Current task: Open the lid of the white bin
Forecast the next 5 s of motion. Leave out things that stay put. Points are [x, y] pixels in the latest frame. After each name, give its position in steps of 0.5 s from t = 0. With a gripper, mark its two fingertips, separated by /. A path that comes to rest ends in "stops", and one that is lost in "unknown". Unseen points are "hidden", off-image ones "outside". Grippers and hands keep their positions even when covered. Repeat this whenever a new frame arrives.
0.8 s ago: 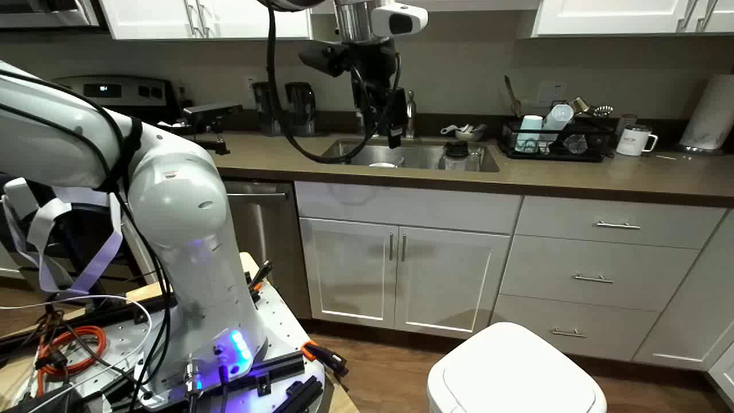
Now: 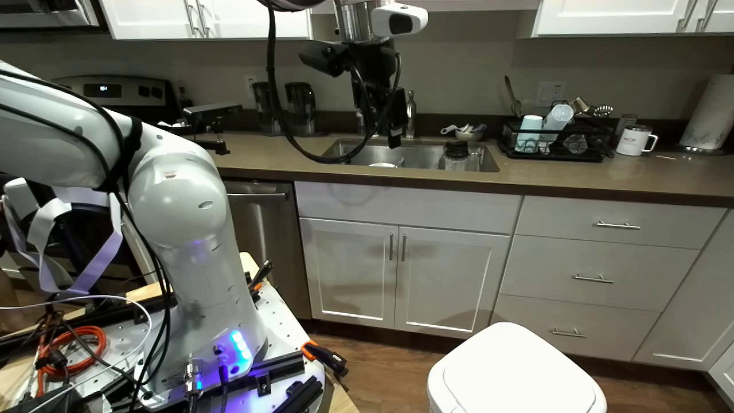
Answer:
gripper: [395, 147]/[373, 133] [390, 181]/[370, 165] [402, 243]/[379, 228] [428, 291]/[401, 277] [457, 336]/[428, 319] [462, 359]/[434, 338] [460, 385]/[432, 361] [444, 403]/[422, 376] [434, 411]/[423, 393] [440, 402]/[439, 401] [452, 404]/[449, 401]

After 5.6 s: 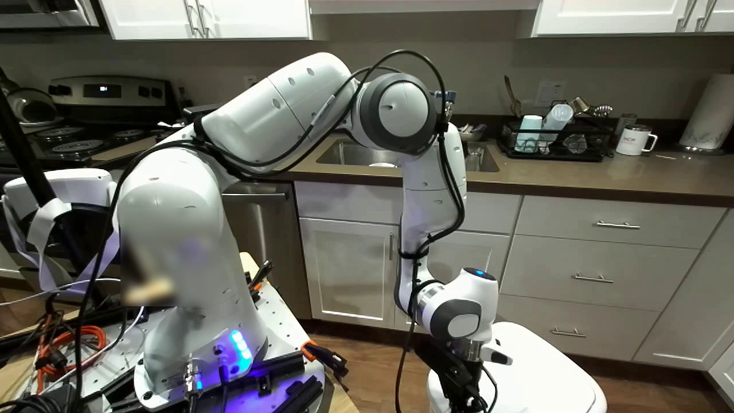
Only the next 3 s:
white bin lid: [517, 376] [517, 376] [519, 373] [544, 353] [567, 335] stops
gripper: outside outside outside [457, 394]/[457, 394] [431, 322]/[430, 321] [395, 269]/[395, 268] unknown

